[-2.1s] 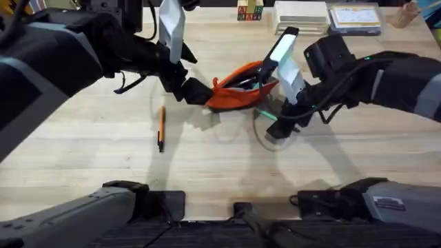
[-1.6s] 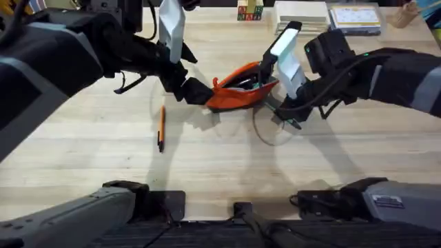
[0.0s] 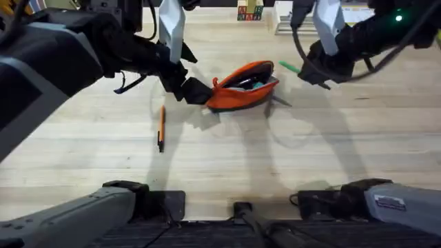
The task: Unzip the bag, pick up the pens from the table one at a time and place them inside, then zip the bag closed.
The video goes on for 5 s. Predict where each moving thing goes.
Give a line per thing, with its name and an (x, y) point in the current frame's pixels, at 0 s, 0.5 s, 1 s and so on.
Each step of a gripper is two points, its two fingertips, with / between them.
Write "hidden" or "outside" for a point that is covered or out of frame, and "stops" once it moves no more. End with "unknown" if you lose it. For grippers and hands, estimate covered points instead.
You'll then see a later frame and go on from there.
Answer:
green pen: (305, 75) (286, 73) (268, 74) (254, 80) (248, 81) stops
robot's left gripper: (198, 61)/(215, 88) (198, 61)/(214, 88) (198, 61)/(215, 88) (198, 61)/(214, 88) (198, 61)/(215, 88) (198, 61)/(215, 88) (199, 62)/(216, 87) (157, 67)/(187, 84) (140, 91)/(175, 101) (141, 103)/(174, 110) (148, 105)/(178, 111)
robot's right gripper: (298, 73)/(298, 72) (283, 75)/(283, 74) (265, 77)/(265, 76) (254, 84)/(254, 84) (245, 87)/(243, 82) (251, 97)/(238, 69) (259, 93)/(245, 60) (277, 64)/(287, 15) (293, 49)/(316, 6) stops

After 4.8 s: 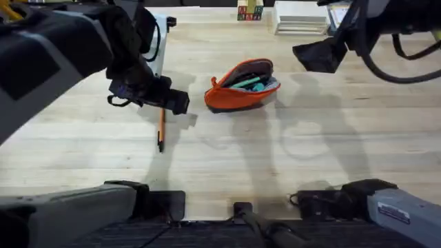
orange pen: (161, 129) (161, 129) (165, 118) (168, 106) (172, 95) (191, 72) (234, 56) (256, 56) hidden hidden (241, 87)
robot's left gripper: (145, 104)/(177, 110) (151, 116)/(181, 121) (160, 121)/(173, 123) (163, 121)/(164, 121) (176, 89)/(176, 89) (195, 68)/(195, 68) (240, 49)/(240, 49) (263, 52)/(263, 52) (248, 81)/(248, 81) (239, 87)/(239, 88) (226, 78)/(248, 99)
robot's right gripper: (293, 46)/(317, 3) (293, 46)/(317, 3) (293, 45)/(317, 3) (293, 46)/(317, 3) (293, 46)/(317, 3) (293, 46)/(317, 3) (301, 40)/outside (307, 37)/outside stops

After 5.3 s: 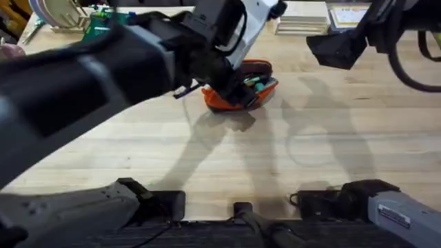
robot's left gripper: (223, 70)/(247, 93) (200, 66)/(228, 88) (161, 81)/(192, 97) (157, 82)/(187, 99) (151, 81)/(175, 101) (158, 84)/(179, 104) stops
robot's right gripper: (307, 35)/outside (307, 35)/outside (307, 36)/outside (305, 41)/outside (285, 46)/(309, 0) (225, 68)/(244, 30) (199, 83)/(215, 48) (188, 95)/(202, 63) (191, 96)/(206, 64) (191, 104)/(205, 73) (196, 106)/(208, 77)

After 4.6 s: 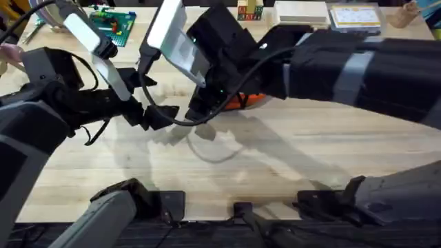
robot's left gripper: (157, 84)/(178, 104) (157, 84)/(178, 104) (157, 84)/(178, 104) (157, 84)/(178, 104) (157, 83)/(179, 104) (157, 76)/(179, 98) (178, 68)/(194, 95) (200, 76)/(211, 103) (202, 72)/(214, 98) (206, 76)/(215, 97) (211, 85)/(211, 86)
robot's right gripper: (192, 106)/(205, 75) (198, 106)/(210, 77) (204, 96)/(210, 80) (206, 88)/(206, 88) (205, 82)/(205, 81) stops

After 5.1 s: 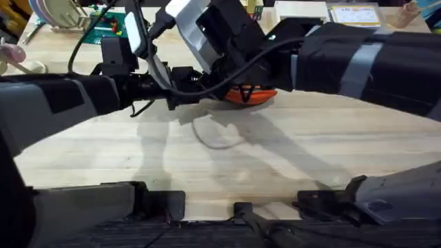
orange zippered pencil bag: (243, 83) (247, 82) (249, 80) (250, 80) (252, 80) (252, 80) (252, 81) (248, 86) (243, 92) (238, 98) (238, 98)
robot's left gripper: (211, 85)/(211, 86) (214, 82)/(214, 82) (218, 80)/(218, 80) (221, 77)/(221, 77) (224, 75)/(224, 75) (225, 74)/(225, 74) (226, 73)/(226, 73) (217, 73)/(220, 85) (208, 74)/(218, 100) (200, 78)/(211, 101) (184, 93)/(195, 117)
robot's right gripper: (205, 80)/(205, 80) (210, 75)/(210, 75) (217, 71)/(217, 71) (222, 66)/(222, 66) (228, 62)/(228, 62) (229, 61)/(230, 61) (231, 60)/(231, 60) (248, 39)/(266, 27) (281, 3)/outside (269, 14)/outside (265, 13)/outside

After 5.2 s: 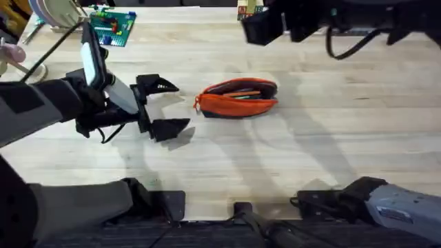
robot's right gripper: (248, 21)/outside (206, 48)/(244, 41) (190, 53)/(229, 54) (171, 75)/(210, 79) (175, 80)/(210, 95) (168, 86)/(202, 101) (172, 85)/(204, 100) (187, 90)/(200, 98) (196, 97)/(200, 99) (199, 99)/(199, 99) (192, 84)/(193, 84)

